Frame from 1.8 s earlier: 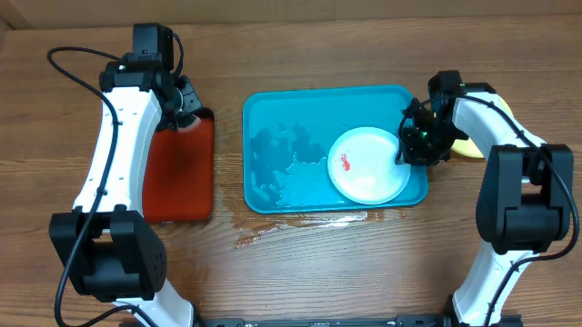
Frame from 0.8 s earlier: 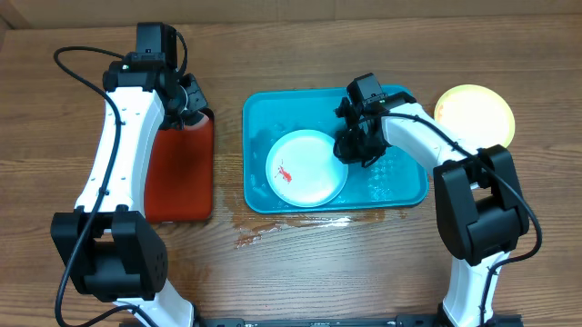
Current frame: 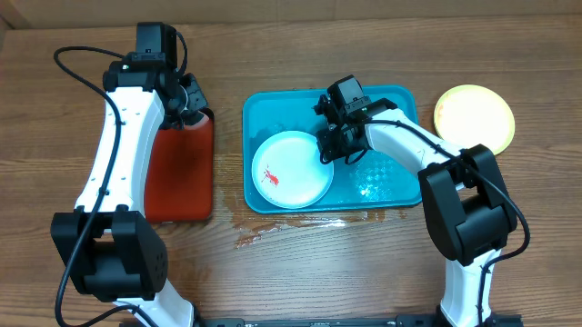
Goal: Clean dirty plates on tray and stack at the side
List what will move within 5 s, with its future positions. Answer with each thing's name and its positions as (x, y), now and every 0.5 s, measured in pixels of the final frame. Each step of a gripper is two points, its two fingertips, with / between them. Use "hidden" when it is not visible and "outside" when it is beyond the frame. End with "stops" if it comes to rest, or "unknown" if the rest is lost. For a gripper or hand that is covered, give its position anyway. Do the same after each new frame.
light blue plate: (292, 170) (284, 144) (286, 136) (287, 136) (287, 136) (287, 136) (288, 136) (288, 136) (289, 136) (292, 132) (303, 109)
pink and green sponge: (195, 119) (208, 119) (268, 124) (274, 127) (279, 130) (285, 133) (278, 135) (271, 137) (259, 130) (228, 92) (203, 113)
robot's left gripper: (189, 110)/(190, 110) (202, 110)/(202, 110) (266, 114)/(266, 114) (275, 134)/(276, 134) (272, 112)/(273, 112) (280, 124)/(281, 124) (256, 104)/(256, 104) (290, 134)/(291, 134) (256, 129)/(256, 129) (223, 81)/(224, 81) (199, 105)/(199, 105)
robot's right gripper: (323, 151)/(326, 150) (323, 147)/(323, 147) (326, 143)/(326, 143) (327, 142)/(327, 142) (327, 142)/(327, 142) (328, 142)/(328, 142) (328, 142)/(328, 142) (328, 142)/(328, 142) (329, 142)/(329, 142) (334, 128)/(334, 128) (341, 91)/(341, 91)

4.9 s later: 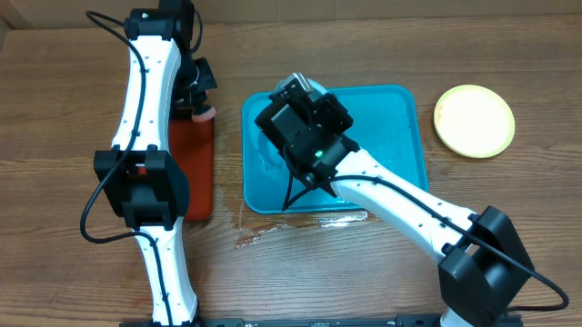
light blue plate: (300, 109) (316, 110) (380, 106) (470, 106) (481, 118) (475, 119) stops
pink and green sponge: (203, 113) (203, 113) (204, 113) (208, 112) (212, 112) (212, 114) (204, 113) (181, 129) (173, 160) (172, 168) (171, 169)
robot's left gripper: (199, 104)/(199, 104) (200, 105)/(200, 105) (200, 105)/(200, 105) (203, 103)/(203, 103) (207, 102)/(208, 102) (207, 106)/(207, 106) (202, 104)/(202, 104) (169, 109)/(170, 109) (159, 154)/(159, 154) (166, 162)/(167, 162) (162, 167)/(170, 161)
robot's right gripper: (338, 99)/(338, 99) (338, 89)/(338, 89) (434, 98)/(434, 98) (515, 129)/(515, 129) (515, 147)/(517, 149) (482, 122)/(501, 144) (411, 92)/(445, 107) (368, 91)/(404, 100) (367, 99)/(402, 110) stops

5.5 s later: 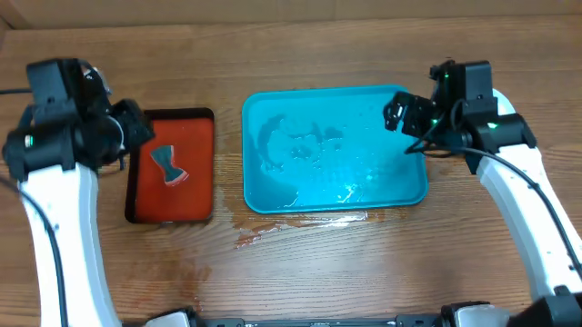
robot's left gripper: (129, 137)/(152, 123) (143, 188)/(184, 163) (150, 192)/(189, 168) (154, 196)/(192, 172) stops
robot's right gripper: (386, 113)/(427, 125) (394, 137)/(438, 146) (395, 143)/(439, 151) (401, 139)/(447, 147) (406, 160)/(454, 168) (414, 177)/(464, 185) (429, 178)/(479, 183) (427, 187)/(472, 189) (434, 182)/(479, 184) (435, 178)/(480, 179) (429, 179)/(473, 177)

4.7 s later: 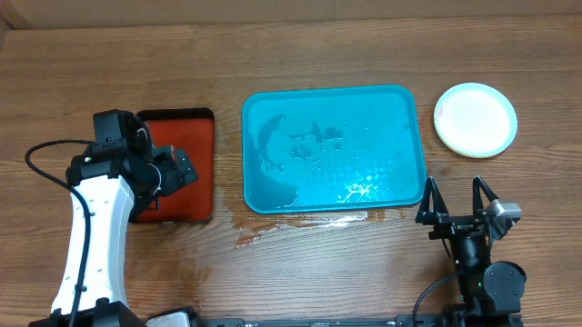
robot's left gripper: (154, 197)/(192, 173) (154, 197)/(192, 173) (154, 197)/(192, 173) (154, 197)/(192, 173) (150, 202)/(190, 178) (160, 189)/(211, 189) (171, 189)/(219, 193) (163, 189)/(211, 189) stops

